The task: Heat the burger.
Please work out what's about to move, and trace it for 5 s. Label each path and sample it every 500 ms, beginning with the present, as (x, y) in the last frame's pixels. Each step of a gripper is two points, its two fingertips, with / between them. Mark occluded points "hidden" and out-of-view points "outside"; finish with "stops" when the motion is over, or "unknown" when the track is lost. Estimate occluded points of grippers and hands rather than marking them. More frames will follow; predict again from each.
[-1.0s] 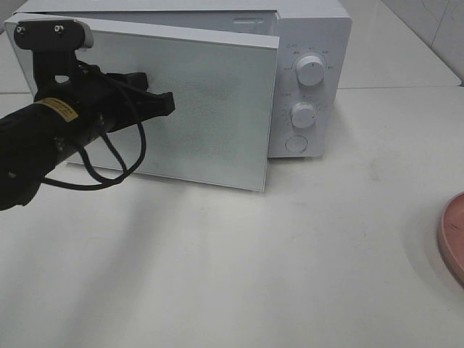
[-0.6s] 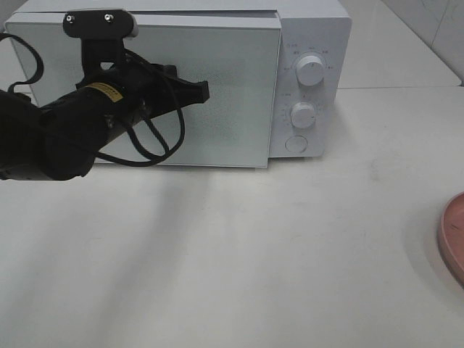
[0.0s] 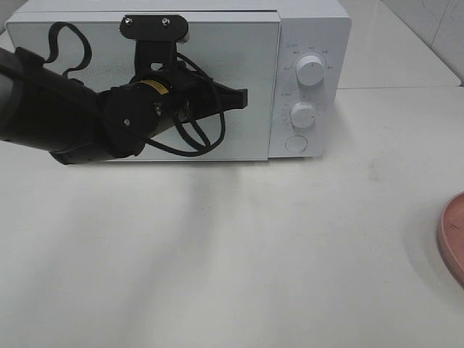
black robot gripper: (194, 73)/(201, 75) (203, 73)/(209, 75) (197, 103)/(204, 104) (191, 151)/(200, 153) outside outside outside outside outside outside outside

